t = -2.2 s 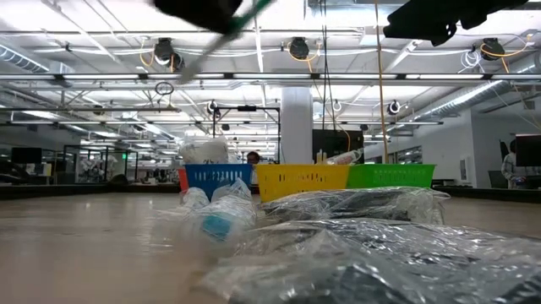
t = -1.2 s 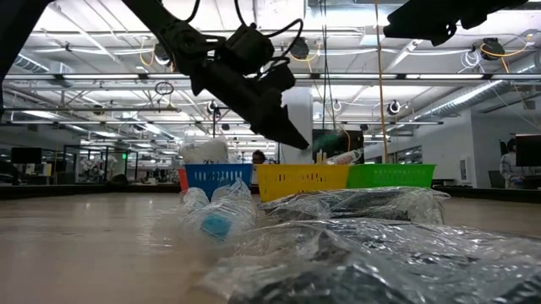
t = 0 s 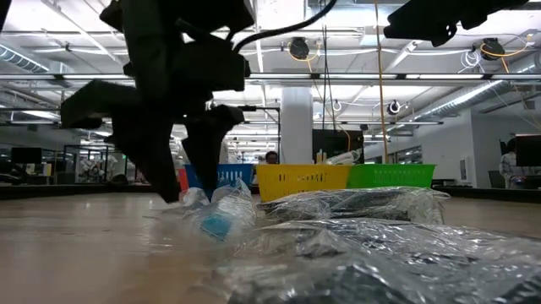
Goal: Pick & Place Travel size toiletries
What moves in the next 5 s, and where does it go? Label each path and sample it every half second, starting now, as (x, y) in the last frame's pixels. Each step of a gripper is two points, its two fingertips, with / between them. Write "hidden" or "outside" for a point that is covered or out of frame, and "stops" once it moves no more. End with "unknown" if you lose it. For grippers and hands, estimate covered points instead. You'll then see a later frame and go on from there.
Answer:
white wrapped toothbrush: (191, 209) (191, 211) (243, 157) (295, 102) (325, 111) (323, 148) (324, 163) stops
wrapped toothbrush with blue print: (223, 215) (223, 215) (263, 211) (302, 207) (318, 205) (318, 205) (318, 205) (318, 205) (319, 178) (320, 144) (322, 110)
black oval item in plastic: (347, 206) (347, 206) (376, 205) (406, 203) (418, 203) (418, 203) (418, 203) (418, 203) (422, 202) (427, 201) (432, 200)
black oval item in plastic: (365, 208) (365, 208) (411, 209) (457, 210) (475, 210) (475, 210) (475, 210) (475, 210) (481, 208) (489, 206) (497, 204)
robot's left gripper: (211, 194)/(174, 203) (189, 231)/(149, 241) (101, 216)/(98, 216) (284, 93)/(283, 93) (312, 131)/(312, 131) (297, 150)/(299, 152) (302, 115)/(299, 114) (301, 173)/(275, 181) (281, 233)/(260, 243) (226, 190)/(224, 190) (296, 117)/(295, 117)

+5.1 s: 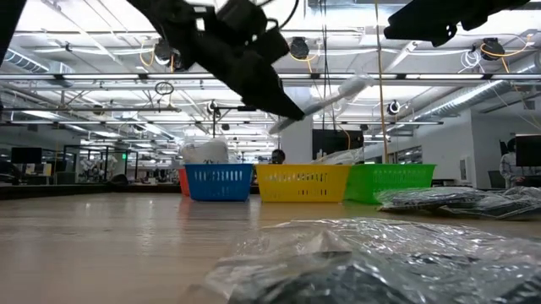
wrapped toothbrush with blue print: (322, 103) (326, 148) (330, 158) stops
black oval item in plastic: (433, 200) (433, 200) (433, 200) (433, 200) (433, 200) (427, 200) (422, 199) (409, 172) (387, 126) (359, 92) (380, 118)
robot's left gripper: (302, 118)/(302, 118) (305, 159)/(305, 159) (289, 161)/(290, 161) (301, 58)/(296, 47) (296, 23)/(288, 13) (296, 21)/(287, 11) (296, 21)/(287, 12) (296, 26)/(289, 17) (296, 26)/(289, 17) (290, 35)/(282, 26) (288, 38)/(280, 29)
robot's right gripper: (389, 21)/(383, 33) (389, 21)/(383, 33) (389, 21)/(383, 33) (453, 104)/(445, 112) (477, 182)/(488, 198) (450, 176)/(462, 207) (447, 192)/(460, 218) (442, 194)/(449, 210) (407, 120)/(407, 120) (375, 76)/(375, 76) (397, 78)/(397, 78)

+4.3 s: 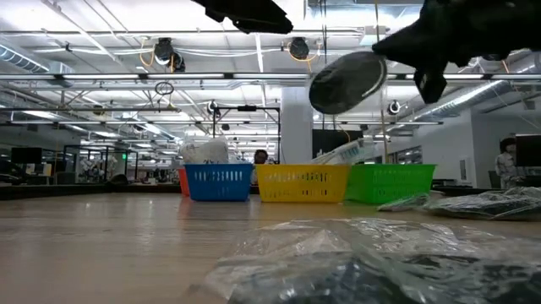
black oval item in plastic: (347, 82) (376, 107) (386, 133) (391, 182) stops
small clear plastic packet: (411, 203) (411, 203) (411, 203) (411, 203) (411, 203) (411, 203) (411, 203) (411, 203) (407, 202) (395, 189) (385, 170)
robot's left gripper: (293, 30)/(286, 21) (288, 38)/(280, 29) (288, 38)/(281, 28) (289, 37)/(281, 27) (289, 37)/(281, 27) (302, 44)/(299, 29) (356, 125)/(366, 118) (380, 174)/(396, 173) (361, 46)/(367, 32) (317, 7)/outside (316, 11)/outside
robot's right gripper: (374, 49)/(374, 49) (392, 81)/(392, 81) (400, 103)/(400, 103) (392, 120)/(396, 121) (387, 67)/(385, 73) (488, 158)/(462, 163) (429, 53)/(419, 70) (417, 18)/(406, 37) (415, 172)/(399, 170) (423, 219)/(413, 215) (388, 117)/(385, 119)

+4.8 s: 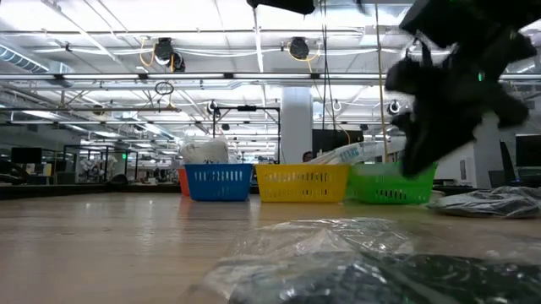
black oval item in plastic: (489, 203) (489, 203) (489, 203) (489, 203) (489, 203) (489, 203) (489, 203) (489, 203) (491, 204) (495, 204) (469, 173)
small clear plastic packet: (385, 170) hidden hidden hidden (250, 30) (214, 119) (205, 148) (205, 153) stops
robot's left gripper: (315, 10)/outside outside outside outside outside (221, 127)/(224, 126) (211, 144)/(227, 140) (231, 78)/(242, 60) (228, 22)/outside (228, 30)/(236, 8) (228, 36)/(236, 13)
robot's right gripper: (407, 184)/(404, 183) (365, 7)/(363, 11) outside outside outside/(367, 4) outside/(371, 7) outside/(371, 10) (393, 32)/(387, 45) (495, 181)/(472, 174) (523, 209)/(505, 206) (484, 151)/(484, 151)

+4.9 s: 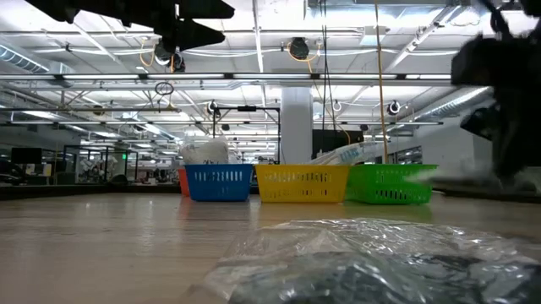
black oval item in plastic: (478, 175) (435, 167) (393, 159) (385, 152) (385, 146) (389, 174) (390, 176) (390, 176) hidden hidden (390, 176)
black oval item in plastic: (380, 270) (380, 270) (380, 270) (380, 270) (380, 270) (380, 270) (380, 270) (380, 271) (380, 272) (385, 186) (338, 47)
robot's left gripper: (228, 36)/(236, 12) (230, 44)/(239, 23) (233, 47)/(243, 27) (233, 48)/(243, 27) (237, 46)/(242, 20) (237, 52)/(238, 23) (275, 95)/(206, 40) (385, 206)/(318, 144) (359, 286)/(347, 284) (360, 257)/(360, 257) (332, 16)/(332, 16)
robot's right gripper: (504, 181)/(503, 181) (403, 80)/(403, 80) (400, 148)/(400, 148) (398, 152)/(401, 153) (375, 103)/(379, 118) (383, 104)/(388, 117) (377, 59)/(374, 79) (377, 58)/(374, 79) (376, 57)/(373, 78) (377, 57)/(373, 78) (380, 42)/(372, 67)

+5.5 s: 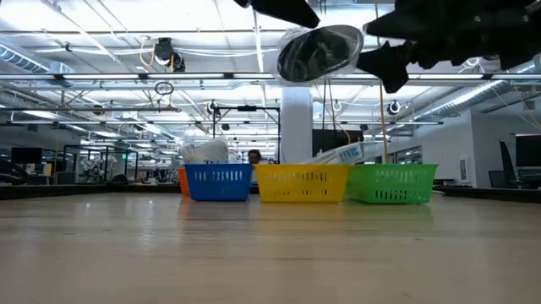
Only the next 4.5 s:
black oval item in plastic: (320, 54) (320, 57) (320, 59) (320, 62) (323, 63) (339, 74) (388, 135) (392, 162) stops
robot's left gripper: (319, 23)/(319, 23) (313, 34)/(313, 34) (313, 34)/(313, 34) (313, 36)/(313, 36) (318, 31)/(318, 31) outside (168, 5)/outside (126, 35)/(123, 17) (122, 40)/(118, 25) (117, 71)/(109, 58)
robot's right gripper: (364, 23)/(348, 54) (358, 19)/(344, 49) (363, 29)/(350, 58) (348, 34)/(337, 62) (339, 40)/(338, 41) (353, 47)/(353, 47) (395, 114)/(395, 114) (386, 144)/(388, 143) (385, 70)/(388, 88) (450, 9)/(418, 40)

